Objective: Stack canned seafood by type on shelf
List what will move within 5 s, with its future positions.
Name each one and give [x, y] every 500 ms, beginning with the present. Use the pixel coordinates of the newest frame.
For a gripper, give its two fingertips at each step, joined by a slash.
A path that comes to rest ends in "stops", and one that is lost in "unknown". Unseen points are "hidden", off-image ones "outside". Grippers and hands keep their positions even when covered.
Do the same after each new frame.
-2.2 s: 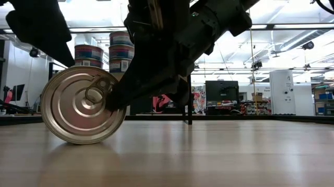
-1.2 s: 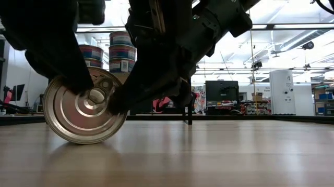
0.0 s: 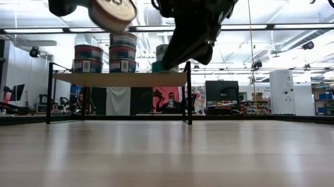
red and blue seafood can: [113, 11] [103, 4] [88, 14] [82, 25] [85, 25] [81, 15] [85, 22] [88, 29] [89, 34] stops
robot's left gripper: [107, 12]/outside outside [82, 18]/[89, 8] [75, 26]/[83, 18] [78, 28]/[86, 21] [75, 13]/[82, 5] [84, 18]/[91, 10] [82, 27]/[90, 20] [84, 35]/[93, 28] [84, 37]/[93, 31] [84, 40]/[96, 32]
robot's right gripper: [163, 69]/[163, 69] [173, 64]/[173, 64] [173, 66]/[173, 66] [173, 66]/[173, 66] [172, 66]/[172, 66] [172, 66]/[172, 66] [167, 63]/[167, 63] stops

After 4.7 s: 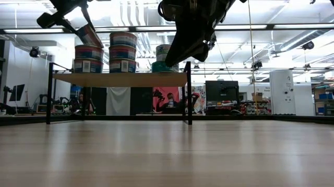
robot's left gripper: [85, 38]/[94, 32] [83, 40]/[96, 32] [84, 40]/[96, 31] [84, 39]/[97, 30] [84, 39]/[97, 30] [84, 38]/[97, 28] [84, 36]/[97, 26] [85, 36]/[97, 25] [88, 8]/outside outside outside
robot's right gripper: [168, 64]/[168, 64] [168, 64]/[168, 64] [168, 64]/[168, 64] [167, 65]/[167, 65] [167, 66]/[167, 66] [167, 66]/[167, 66] [167, 67]/[167, 67] [166, 67]/[166, 67] [168, 67]/[168, 67] [166, 15]/[166, 15] outside

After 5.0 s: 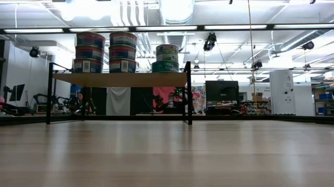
robot's left gripper: outside outside outside [78, 8]/outside [83, 28]/[74, 13] [85, 52]/[77, 41] [86, 57]/[78, 46] [86, 60]/[78, 49] stops
robot's right gripper: outside outside outside [267, 15]/[267, 15] [261, 38]/[261, 38] stops

